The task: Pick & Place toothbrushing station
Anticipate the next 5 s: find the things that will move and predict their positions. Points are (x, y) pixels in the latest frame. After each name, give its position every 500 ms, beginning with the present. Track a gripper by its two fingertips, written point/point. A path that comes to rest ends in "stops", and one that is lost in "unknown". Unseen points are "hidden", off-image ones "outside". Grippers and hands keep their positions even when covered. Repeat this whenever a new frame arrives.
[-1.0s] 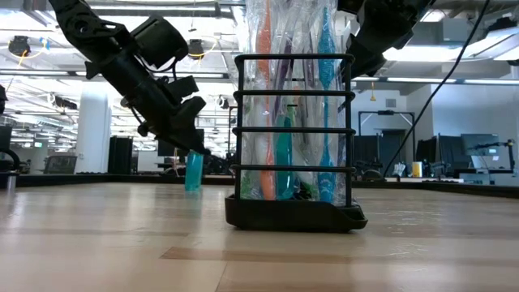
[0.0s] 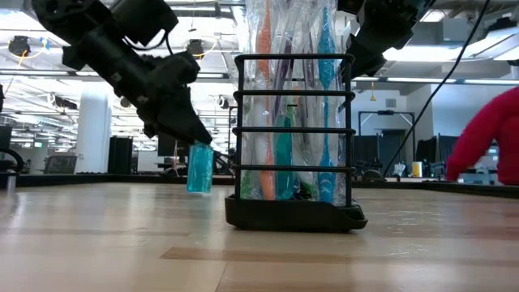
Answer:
small teal mouthwash bottle: (200, 165) (202, 136) (215, 71) (229, 43) (235, 41) (244, 42) (251, 48) (261, 56) (272, 81) (279, 101) (281, 109)
robot's left gripper: (207, 145)/(210, 142) (210, 118)/(210, 110) (222, 54)/(220, 40) (237, 24)/(236, 9) (243, 25)/(241, 12) (248, 16)/(245, 4) (258, 19)/(254, 7) (265, 30)/(262, 21) (264, 37)/(260, 28) (266, 60)/(262, 53) (265, 63)/(260, 55)
robot's right gripper: (341, 73)/(337, 82) (340, 72)/(336, 81) (340, 72)/(336, 81) (338, 70)/(334, 79) (338, 70)/(334, 79) (337, 70)/(333, 79) (333, 65)/(330, 75) stops

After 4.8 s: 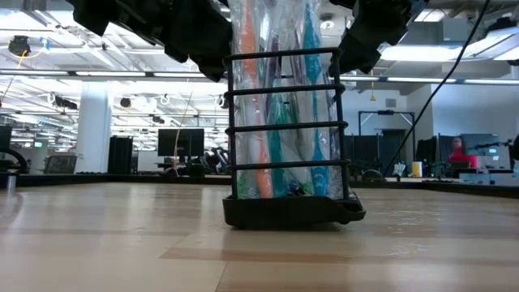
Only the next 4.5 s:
small teal mouthwash bottle: (281, 107) (282, 112) (289, 152) stops
robot's left gripper: (265, 62)/(261, 55) (267, 67)/(263, 58) (273, 59)/(268, 48) (276, 50)/(272, 38) (227, 27)/(223, 17) (182, 29)/(177, 20) (163, 47)/(159, 40) (148, 59)/(141, 51) (145, 64)/(139, 56) (142, 77)/(136, 70)
robot's right gripper: (334, 65)/(330, 75) (334, 65)/(330, 75) (334, 65)/(330, 75) (334, 66)/(330, 75) (342, 53)/(338, 59) (362, 40)/(359, 44) (382, 52)/(379, 56) (403, 65)/(400, 69) (412, 75)/(408, 79) (412, 75)/(408, 79)

